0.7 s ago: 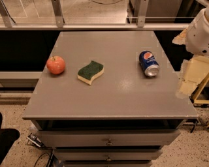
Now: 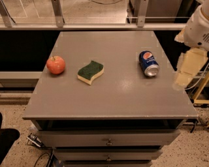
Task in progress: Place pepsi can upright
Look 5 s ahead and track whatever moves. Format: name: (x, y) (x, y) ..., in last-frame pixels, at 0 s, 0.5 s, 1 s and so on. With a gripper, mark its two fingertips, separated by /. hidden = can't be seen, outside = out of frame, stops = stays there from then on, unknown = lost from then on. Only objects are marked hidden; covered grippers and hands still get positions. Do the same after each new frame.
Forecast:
blue pepsi can: (149, 64) (149, 64) (149, 64) (149, 64) (149, 64) (149, 64) (149, 64) (149, 64) (149, 63) (150, 62) (153, 57)
robot gripper with yellow fingers: (178, 87)/(176, 39) (159, 65)/(174, 35) (149, 55)/(179, 36) (143, 53)/(183, 42) (138, 56)/(178, 48) (135, 60)/(173, 52) (133, 65)/(170, 58) (137, 69)/(162, 62) (140, 70)/(159, 63) (143, 69)/(158, 63) (146, 65)/(159, 58)

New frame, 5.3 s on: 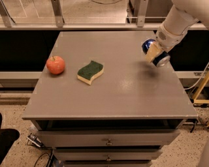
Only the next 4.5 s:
blue pepsi can: (156, 53) (162, 45) (164, 42) (163, 43) (163, 48) (157, 55) (152, 60) stops
robot gripper with yellow fingers: (148, 61)/(160, 54) (154, 53)/(160, 43) (156, 50)/(160, 39) (156, 52)/(160, 41) (156, 58)/(159, 46) (150, 63)/(153, 52) (145, 68)/(149, 57) (145, 68)/(148, 58) stops

